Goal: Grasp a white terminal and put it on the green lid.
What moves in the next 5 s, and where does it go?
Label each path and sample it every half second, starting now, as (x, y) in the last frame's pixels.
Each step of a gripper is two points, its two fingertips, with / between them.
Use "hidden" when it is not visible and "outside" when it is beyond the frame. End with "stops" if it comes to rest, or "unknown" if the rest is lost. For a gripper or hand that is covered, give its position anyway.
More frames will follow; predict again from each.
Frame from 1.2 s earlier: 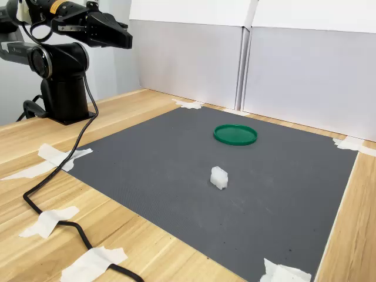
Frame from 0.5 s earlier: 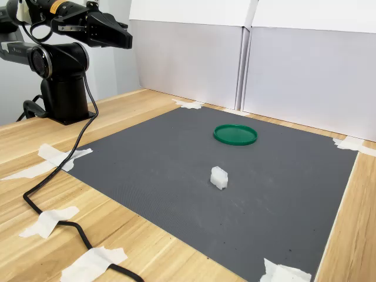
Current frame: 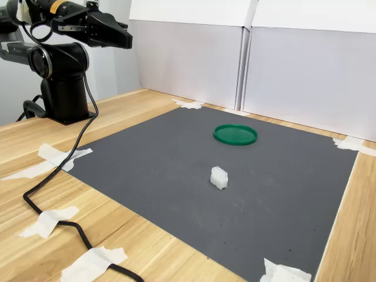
black robot gripper: (129, 42)/(132, 41) (129, 42)/(132, 41) (129, 42)/(132, 41) (132, 46)/(134, 45) (139, 60)/(142, 58) (162, 67)/(170, 60) (175, 96)/(191, 82) (190, 136)/(211, 118) (208, 158)/(228, 139) (216, 169)/(233, 149) (213, 177)/(230, 156)

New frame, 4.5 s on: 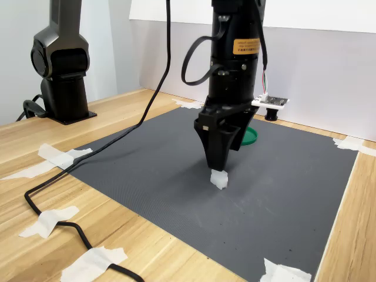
white terminal block: (219, 177) (219, 177) (219, 177) (219, 177) (221, 176) (232, 142) (236, 120) (233, 122) (233, 126) stops
black robot gripper: (216, 169)/(233, 149) (213, 177)/(230, 156) (209, 184)/(227, 162) (211, 194)/(229, 171) (216, 187)/(225, 177) (231, 150)/(235, 145) (236, 126)/(238, 122) (236, 126)/(236, 120) (213, 95)/(213, 89) (173, 38)/(175, 34) (143, 11)/(147, 7)

